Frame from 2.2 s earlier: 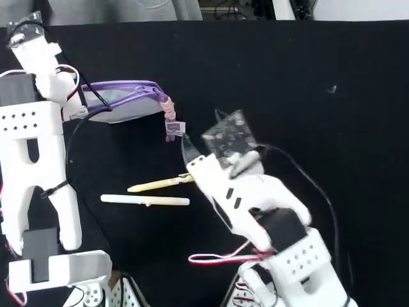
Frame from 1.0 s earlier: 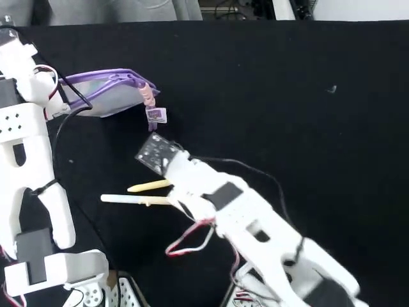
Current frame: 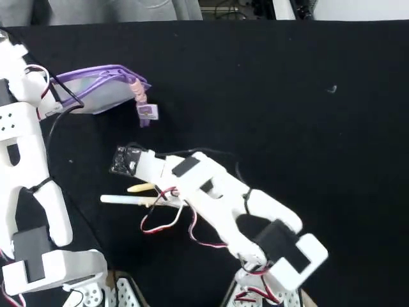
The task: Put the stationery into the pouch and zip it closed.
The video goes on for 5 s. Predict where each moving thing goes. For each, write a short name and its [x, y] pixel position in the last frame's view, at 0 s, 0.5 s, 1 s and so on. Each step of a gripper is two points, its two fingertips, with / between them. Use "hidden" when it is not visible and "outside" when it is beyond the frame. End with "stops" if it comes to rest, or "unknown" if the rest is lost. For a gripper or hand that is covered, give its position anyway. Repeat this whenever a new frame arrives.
purple mesh zipper pouch: [97, 89] [96, 89] [98, 90] [109, 93] [122, 97] [128, 98] [134, 104] [139, 114] [136, 113] [130, 112] [108, 106]
yellow pen: [165, 183] [170, 174] [177, 146] [181, 111] [183, 110] [189, 124] [190, 120] [168, 104] [142, 102] hidden hidden
left gripper: [54, 86]/[56, 88] [53, 86]/[56, 88] [55, 86]/[58, 89] [68, 89]/[71, 91] [86, 93]/[89, 96] [94, 94]/[97, 96] [99, 96]/[102, 99] [100, 100]/[103, 103] [99, 100]/[102, 102] [91, 98]/[94, 100] [67, 96]/[70, 98]
right gripper: [159, 189]/[164, 177] [164, 177]/[166, 170] [169, 146]/[173, 140] [173, 111]/[180, 103] [177, 113]/[186, 103] [180, 126]/[194, 116] [178, 121]/[199, 114] [157, 104]/[178, 98] [132, 101]/[146, 93] [123, 99]/[148, 80] [145, 113]/[180, 84]

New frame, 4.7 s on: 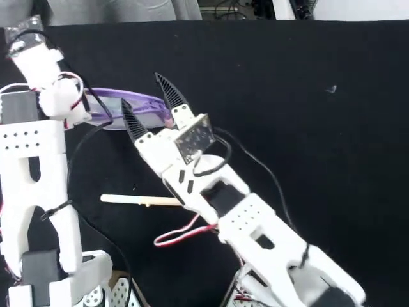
purple mesh zipper pouch: [125, 111] [96, 103] [60, 107] [36, 112] [35, 113] [35, 113] [42, 111] [81, 112] [121, 117] [138, 120] [138, 119]
pale blue and peach pen: [145, 200] [145, 200] [145, 200] [145, 200] [145, 200] [146, 197] [158, 157] [176, 100] [162, 84] [138, 99] [134, 113]
left gripper: [86, 97]/[88, 99] [55, 95]/[58, 98] [21, 104]/[22, 107] [0, 113]/[0, 115] [0, 113]/[0, 116] [0, 113]/[0, 116] [2, 109]/[3, 112] [38, 101]/[40, 104] [80, 100]/[83, 102] [100, 102]/[103, 105] [100, 102]/[103, 105]
right gripper: [122, 98]/[156, 73] [160, 122]/[196, 92] [156, 170]/[180, 142] [143, 207]/[155, 182] [141, 206]/[146, 192] [142, 201]/[144, 192] [153, 160]/[157, 153] [173, 108]/[181, 100] [161, 98]/[171, 85] [135, 113]/[147, 95] [132, 122]/[148, 102]

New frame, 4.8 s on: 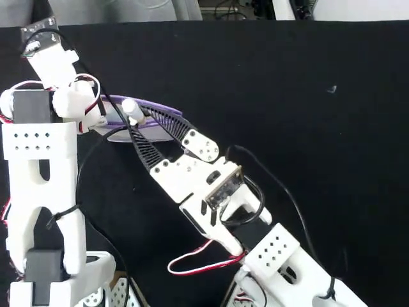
purple mesh zipper pouch: [138, 120] [137, 119] [135, 119] [134, 119] [127, 115] [132, 110] [138, 110] [140, 114] [142, 118] stops
pale blue and peach pen: [135, 113] [134, 114] [133, 115] [131, 115] [125, 114] [128, 111] [134, 110] [135, 113] [137, 115] [136, 118] [134, 119]
left gripper: [101, 102]/[104, 105] [99, 102]/[102, 104] [97, 101]/[100, 104] [96, 101]/[98, 103] [86, 99]/[88, 101] [89, 95]/[92, 97] [97, 94]/[99, 97] [100, 97]/[103, 99] stops
right gripper: [129, 123]/[141, 106] [138, 120]/[157, 97] [146, 116]/[174, 87] [168, 139]/[193, 107] [170, 144]/[188, 122] [171, 142]/[192, 119] [168, 133]/[190, 111] [160, 119]/[183, 99] [153, 104]/[176, 86] [153, 95]/[177, 77] [150, 84]/[174, 68]

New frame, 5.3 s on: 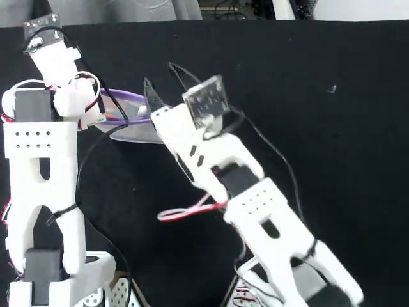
purple mesh zipper pouch: [139, 118] [137, 119] [137, 120] [133, 119] [130, 117] [128, 116] [127, 116] [132, 114] [137, 111] [137, 101] [134, 102]
left gripper: [101, 98]/[104, 100] [98, 100]/[101, 102] [98, 101]/[100, 104] [93, 100]/[95, 102] [89, 98]/[92, 101] [88, 98]/[91, 100] [88, 98]/[90, 100] [96, 95]/[98, 97] [109, 90]/[111, 92] [115, 72]/[118, 75] [107, 75]/[109, 78]
right gripper: [145, 77]/[169, 62] [121, 84]/[144, 67] [181, 113]/[205, 97] [171, 147]/[190, 128] [171, 137]/[191, 118] [166, 127]/[185, 111] [163, 125]/[177, 115] [167, 117]/[177, 110] [174, 97]/[181, 91] [174, 67]/[181, 61] [181, 58]/[189, 52]

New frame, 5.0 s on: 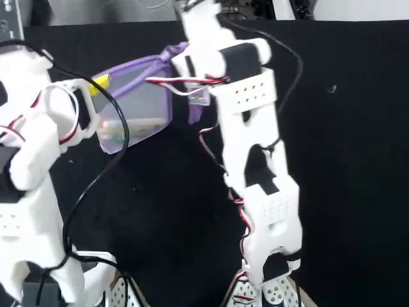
purple mesh zipper pouch: [134, 102] [174, 116] [186, 109] [175, 108] [173, 107] [166, 107] [149, 114] [140, 127] [148, 151] [148, 162] [151, 136]
yellow pen: [134, 127] [158, 133] [176, 125] [178, 129] [170, 128] hidden hidden [146, 129] [146, 142] hidden hidden
pale blue and peach pen: [134, 123] [161, 130] [179, 121] [180, 126] hidden hidden hidden [144, 129] [146, 153] [146, 163] [147, 144]
left gripper: [107, 75]/[109, 78] [77, 68]/[93, 81] [61, 67]/[80, 81] [88, 75]/[108, 90] [112, 86]/[136, 99] [128, 118]/[162, 127] [91, 134]/[130, 139] [60, 143]/[101, 142] [40, 141]/[82, 136] [47, 143]/[88, 139] [73, 145]/[111, 148]
right gripper: [181, 58]/[189, 52] [216, 54]/[224, 49] [224, 48]/[232, 43] [199, 53]/[207, 46] [191, 54]/[199, 47] [169, 56]/[177, 49] [147, 76]/[155, 69] [138, 99]/[146, 91] [154, 131]/[162, 123] [161, 146]/[168, 138] [168, 117]/[175, 110]

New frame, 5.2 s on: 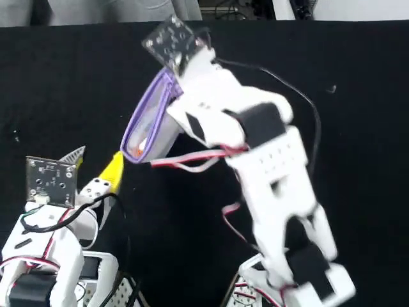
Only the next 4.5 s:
purple mesh zipper pouch: [155, 118] [155, 103] [167, 108] [168, 117] [160, 112] [170, 112] [188, 120] [182, 117] [170, 110] [167, 110]
left gripper: [85, 146]/[121, 152] [104, 142]/[139, 149] [124, 131]/[158, 138] [123, 118]/[154, 125] [121, 111]/[150, 120] [132, 113]/[161, 120] [145, 122]/[175, 126] [137, 130]/[169, 135] [143, 138]/[174, 146] [148, 130]/[180, 142]
right gripper: [173, 98]/[180, 91] [169, 70]/[177, 63] [187, 80]/[195, 74] [193, 123]/[200, 116] [166, 155]/[173, 147] [152, 136]/[160, 128] [171, 104]/[179, 97] [158, 102]/[165, 95] [137, 104]/[145, 97] [132, 101]/[140, 93]

